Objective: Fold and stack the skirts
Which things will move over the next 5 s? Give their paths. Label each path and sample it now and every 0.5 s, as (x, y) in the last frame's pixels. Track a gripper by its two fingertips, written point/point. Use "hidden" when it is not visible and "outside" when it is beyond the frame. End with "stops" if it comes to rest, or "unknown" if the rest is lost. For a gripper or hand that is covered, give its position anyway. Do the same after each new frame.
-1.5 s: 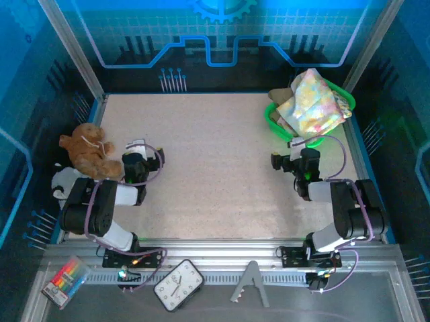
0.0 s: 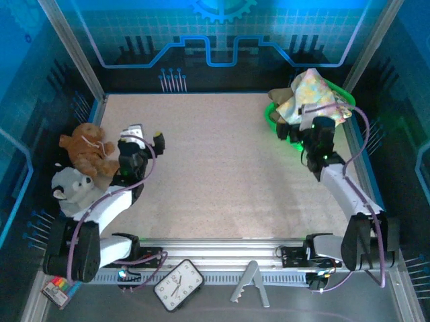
pastel floral skirt: (312, 105) (310, 107) (308, 109) (277, 104) (215, 123) (224, 144) (229, 157) (229, 157) (222, 166) (222, 162) (218, 162)
robot's left gripper: (132, 137)/(156, 134) (124, 143)/(147, 134) (135, 145)/(157, 139) (150, 139)/(171, 134) (150, 136)/(171, 131) (145, 143)/(166, 136) (161, 151)/(182, 143) (194, 141)/(206, 138) (190, 159)/(190, 159) (184, 171)/(187, 170) (176, 169)/(195, 162)
robot's right gripper: (282, 122)/(306, 120) (308, 97)/(331, 102) (318, 103)/(318, 103) (275, 83)/(275, 83) (223, 98)/(223, 97) (252, 140)/(257, 140) (258, 152)/(281, 152) (249, 160)/(264, 163) (246, 152)/(247, 152) (237, 120)/(238, 121) (208, 138)/(210, 139)

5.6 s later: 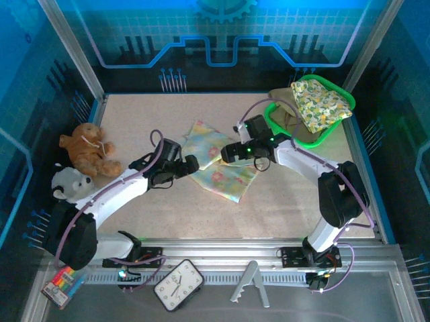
pastel floral skirt: (217, 162) (217, 162) (217, 162) (217, 162) (215, 163) (205, 165) (193, 168) stops
robot's left gripper: (173, 173)/(193, 165) (175, 171)/(183, 164) (177, 165)/(183, 159) (175, 162)/(181, 157) (179, 154)/(179, 154) (152, 138)/(152, 138) (148, 155)/(148, 155) (148, 157)/(149, 157) (147, 160)/(147, 160) stops
robot's right gripper: (225, 155)/(244, 150) (227, 165)/(244, 156) (226, 166)/(244, 157) (225, 167)/(241, 158) (223, 166)/(235, 161) (244, 153)/(244, 153) (243, 167)/(250, 157) (232, 193)/(233, 180) (232, 195)/(232, 189) (230, 194)/(230, 188) (231, 189)/(231, 189)

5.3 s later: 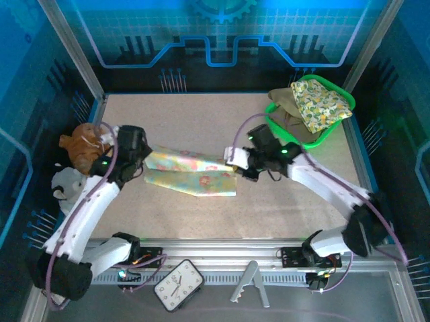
pastel floral skirt: (191, 172) (190, 144) (196, 158) (205, 161) (207, 162) (207, 162) (204, 150) stops
robot's left gripper: (138, 148)/(138, 148) (119, 85)/(120, 85) (134, 98)/(134, 98) (152, 106)/(166, 99) (174, 132)/(192, 121) (178, 156)/(193, 141) (173, 142)/(189, 129) (184, 156)/(202, 142) (190, 183)/(202, 165) (192, 188)/(204, 170) (177, 181)/(192, 164)
robot's right gripper: (235, 169)/(235, 168) (264, 125)/(264, 124) (261, 135)/(262, 134) (241, 118)/(250, 107) (229, 121)/(249, 118) (219, 128)/(237, 134) (220, 118)/(237, 128) (211, 113)/(228, 123) (202, 116)/(217, 126) (203, 112)/(217, 125) (205, 113)/(220, 124)

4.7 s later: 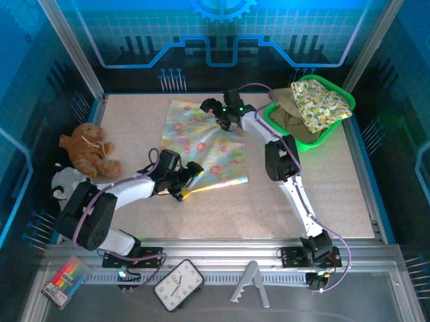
robot's left gripper: (189, 192)/(201, 174) (159, 184)/(173, 165) (154, 192)/(160, 183) (158, 193)/(165, 186) (161, 181)/(162, 181) (156, 178)/(157, 178) (156, 181)/(156, 181) stops
robot's right gripper: (202, 110)/(216, 122) (210, 112)/(227, 122) (228, 128)/(248, 135) (232, 132)/(253, 138) (246, 169)/(266, 175) (246, 185)/(257, 194) (242, 181)/(250, 189) (242, 181)/(248, 188) (242, 175)/(248, 182) stops

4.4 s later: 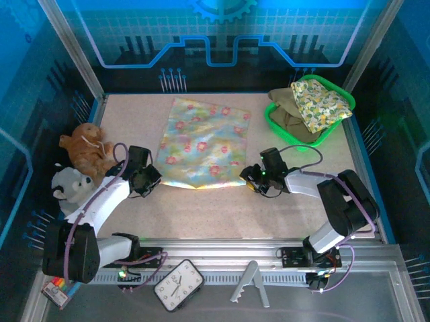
pastel floral skirt: (204, 144) (204, 144) (204, 144) (204, 144) (204, 144) (204, 144) (203, 149) (202, 153) (200, 156) (197, 152) (198, 148)
robot's left gripper: (156, 182)/(157, 182) (156, 182)/(157, 182) (156, 182)/(157, 182) (157, 183)/(157, 183) (156, 183)/(157, 183) (156, 183)/(157, 183) (156, 183)/(157, 183) (150, 186)/(150, 186) (149, 145)/(149, 145) (156, 124)/(156, 124) (164, 120)/(164, 120)
robot's right gripper: (241, 177)/(247, 183) (241, 178)/(247, 184) (242, 180)/(248, 186) (242, 180)/(248, 186) (243, 180)/(248, 186) (243, 178)/(251, 181) (239, 180)/(246, 181) (248, 188)/(248, 188) (250, 153)/(251, 153) (244, 138)/(245, 138) (244, 134)/(244, 134)

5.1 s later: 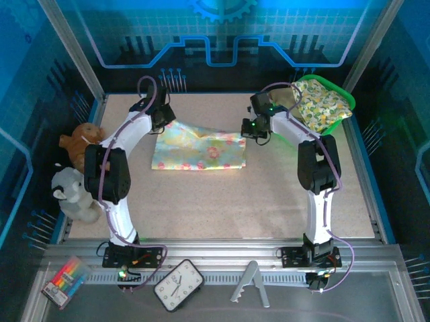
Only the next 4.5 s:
pastel floral skirt: (198, 148) (199, 148) (200, 148) (200, 148) (201, 148) (200, 149) (209, 156) (215, 161) stops
robot's left gripper: (165, 120)/(165, 119) (162, 120)/(175, 113) (179, 124)/(195, 112) (175, 132)/(189, 119) (173, 134)/(186, 118) (174, 157)/(183, 138) (171, 162)/(182, 145) (170, 167)/(188, 154) (212, 174)/(217, 173) (216, 181)/(217, 180)
robot's right gripper: (244, 135)/(245, 135) (244, 133)/(253, 135) (216, 127)/(233, 132) (220, 131)/(238, 137) (217, 137)/(235, 145) (212, 148)/(227, 159) (216, 151)/(232, 160) (242, 158)/(260, 168) (255, 167)/(265, 177) (252, 167)/(261, 177)

